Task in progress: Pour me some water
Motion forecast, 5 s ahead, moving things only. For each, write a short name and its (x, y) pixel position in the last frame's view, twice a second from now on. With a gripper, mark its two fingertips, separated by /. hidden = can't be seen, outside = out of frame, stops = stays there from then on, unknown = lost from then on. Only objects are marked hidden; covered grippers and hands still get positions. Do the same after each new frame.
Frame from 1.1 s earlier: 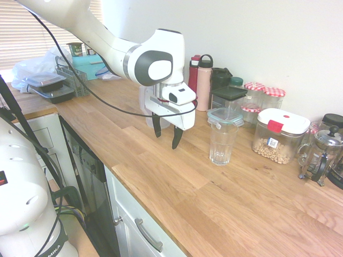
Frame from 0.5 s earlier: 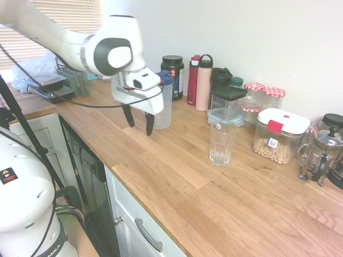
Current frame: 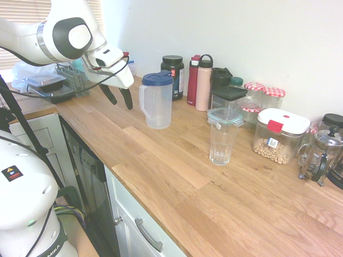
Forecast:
clear pitcher with blue lid: (158, 100) (158, 100) (158, 100) (158, 100) (155, 100) (152, 106) (153, 122) (176, 145) (207, 140) (215, 140) (211, 139)
gripper: (133, 105)/(118, 101) (150, 100)/(135, 95) (151, 101)/(138, 98) (148, 98)/(142, 96) (146, 97)/(145, 97) (140, 98)/(139, 98) (138, 110)/(136, 110) (167, 134)/(165, 133) (204, 115)/(202, 114) (210, 112)/(208, 111) (206, 105)/(203, 104)

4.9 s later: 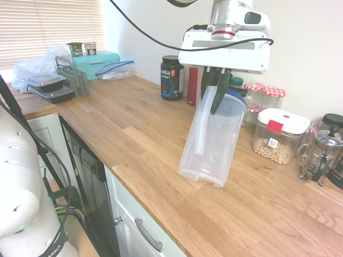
clear pitcher with blue lid: (213, 137) (205, 143) (211, 148) (220, 159) (214, 174) (213, 162) (189, 127) (150, 103) (157, 105) (158, 102) (158, 101)
gripper: (209, 106)/(207, 106) (204, 111)/(202, 111) (211, 113)/(208, 112) (216, 132)/(213, 132) (195, 164)/(193, 163) (197, 152)/(195, 151) (171, 117)/(169, 116) (134, 98)/(132, 97) (146, 101)/(145, 100) (147, 99)/(145, 98) (147, 98)/(145, 97)

